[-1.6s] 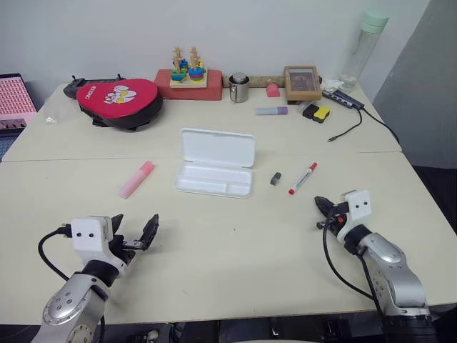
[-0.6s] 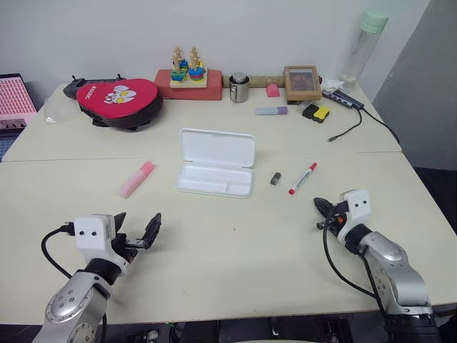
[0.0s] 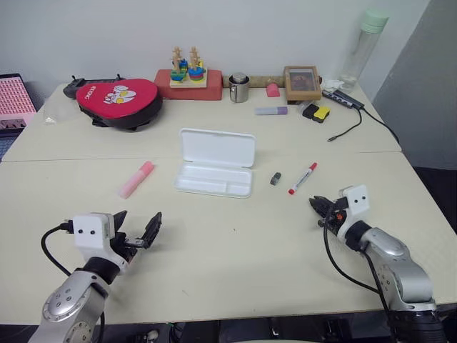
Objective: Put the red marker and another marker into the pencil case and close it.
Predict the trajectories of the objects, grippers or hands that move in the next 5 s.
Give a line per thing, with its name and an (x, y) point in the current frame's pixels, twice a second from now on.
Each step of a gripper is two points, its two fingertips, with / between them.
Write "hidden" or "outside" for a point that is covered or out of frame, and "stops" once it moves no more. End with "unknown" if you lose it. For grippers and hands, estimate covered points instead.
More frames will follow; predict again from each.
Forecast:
white plastic pencil case: (216, 162) (216, 162) (216, 162) (216, 162) (216, 163) (219, 168) (220, 177) (225, 188) (225, 207) stops
left gripper: (127, 210)/(161, 212) (131, 209)/(164, 214) (134, 211)/(165, 221) (135, 217)/(161, 239) (136, 205)/(162, 229) (137, 204)/(164, 227) (139, 203)/(165, 226) (138, 199)/(164, 223) (140, 194)/(163, 219) stops
right gripper: (309, 199)/(314, 196) (282, 206)/(290, 186) (254, 213)/(261, 180) (228, 218)/(228, 185) (231, 214)/(233, 188) (237, 211)/(238, 197) (242, 213)/(243, 208) (251, 228)/(252, 221) (254, 241)/(254, 233) (258, 234)/(255, 214) (277, 206)/(280, 190)

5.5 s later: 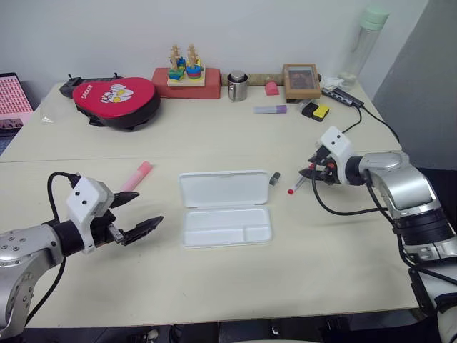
red and white marker: (303, 179) (302, 178) (301, 178) (301, 178) (307, 179) (308, 179) (310, 178) (312, 181) (310, 190) (254, 209) (237, 211)
left gripper: (140, 194)/(164, 217) (142, 195)/(166, 218) (144, 196)/(168, 219) (146, 197)/(170, 219) (147, 194)/(171, 217) (148, 195)/(172, 217) (149, 195)/(173, 217) (149, 198)/(172, 221) (151, 213)/(169, 241) (151, 198)/(169, 226) (151, 193)/(169, 221)
right gripper: (298, 172)/(308, 160) (298, 171)/(307, 162) (297, 171)/(304, 164) (296, 171)/(302, 166) (301, 170)/(303, 166) (300, 172)/(302, 168) (299, 174)/(301, 170) (302, 177)/(303, 174) (297, 189)/(299, 182) (245, 212)/(246, 204) (228, 214)/(228, 203)

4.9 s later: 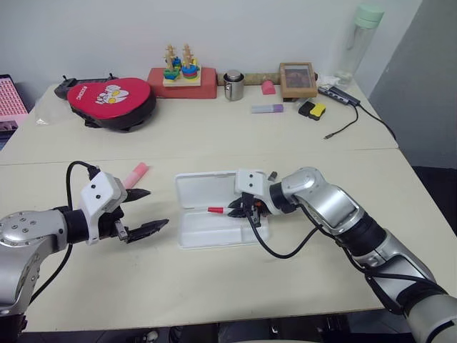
pink highlighter: (131, 182) (131, 182) (131, 182) (131, 182) (134, 182) (145, 185) stops
left gripper: (151, 193)/(169, 221) (150, 194)/(169, 221) (110, 184)/(138, 201) (107, 176)/(135, 189) (126, 184)/(147, 193) (137, 187)/(149, 191) (136, 185)/(148, 189) (136, 182)/(156, 192) (140, 178)/(164, 191) (149, 177)/(173, 191) (151, 186)/(174, 199)
right gripper: (228, 214)/(228, 207) (229, 212)/(231, 189) (256, 211)/(256, 186) (257, 216)/(256, 190) stops

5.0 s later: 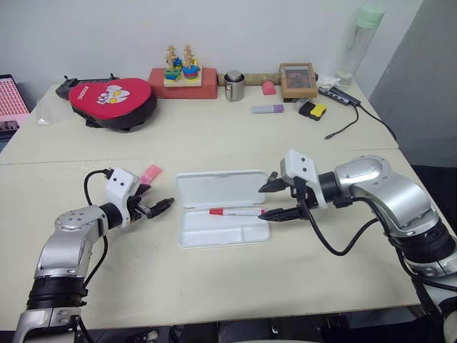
pink highlighter: (143, 182) (143, 182) (143, 182) (142, 183) (141, 182) (176, 195) (205, 209) (218, 227) (220, 231) (217, 233) (213, 235)
left gripper: (151, 186)/(174, 199) (141, 169)/(166, 181) (131, 182)/(157, 189) (134, 185)/(150, 189) (134, 184)/(147, 186) (168, 193)/(177, 202) (198, 204)/(202, 219) (212, 221)/(215, 237) (214, 224)/(216, 239) (213, 224)/(214, 242) (213, 219)/(215, 246)
right gripper: (258, 217)/(258, 191) (258, 218)/(258, 191) (258, 218)/(258, 192) (259, 218)/(258, 192) (259, 218)/(259, 192) (264, 219)/(264, 193) (268, 219)/(268, 194) stops

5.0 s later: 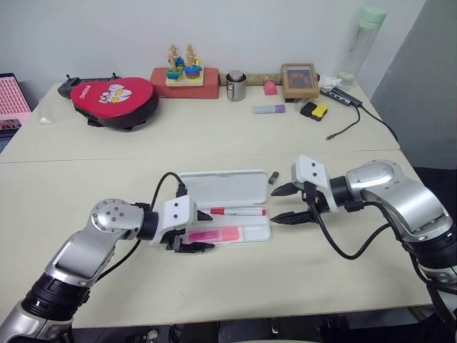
small dark gray eraser: (273, 178) (273, 178) (273, 178) (273, 178) (273, 178) (273, 178) (273, 178) (273, 178) (274, 177) (281, 176) (302, 185)
left gripper: (213, 219)/(215, 246) (202, 189)/(211, 223) (184, 178)/(198, 211) (179, 161)/(199, 189) (173, 158)/(191, 192) (178, 160)/(194, 194) (178, 159)/(195, 192) (179, 159)/(197, 193) (181, 160)/(198, 194) (182, 161)/(199, 194) (183, 166)/(198, 200)
right gripper: (270, 220)/(271, 195) (273, 218)/(273, 194) (285, 200)/(288, 178) (278, 179)/(288, 160) (273, 176)/(283, 159) (266, 179)/(276, 164) (266, 182)/(276, 168) (266, 183)/(275, 170) (267, 182)/(275, 170) (274, 180)/(283, 169) (295, 194)/(299, 179)

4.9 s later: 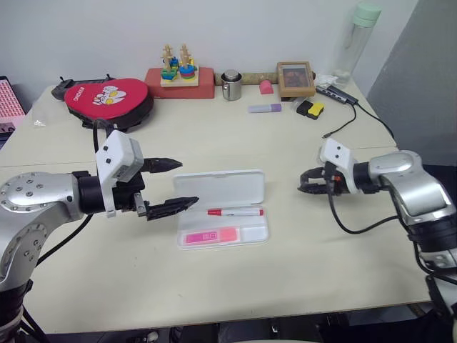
small dark gray eraser: (304, 181) (293, 202) (267, 220) (251, 224) (253, 227) (254, 230) (258, 231) stops
right gripper: (297, 189)/(302, 175) (288, 213)/(287, 195) (265, 232)/(261, 212) (248, 235)/(245, 217) (252, 238)/(246, 221) (253, 241)/(246, 224) (256, 243)/(243, 218) (259, 234)/(244, 211) (259, 230)/(256, 226) (258, 234)/(256, 231) (255, 231)/(252, 228)

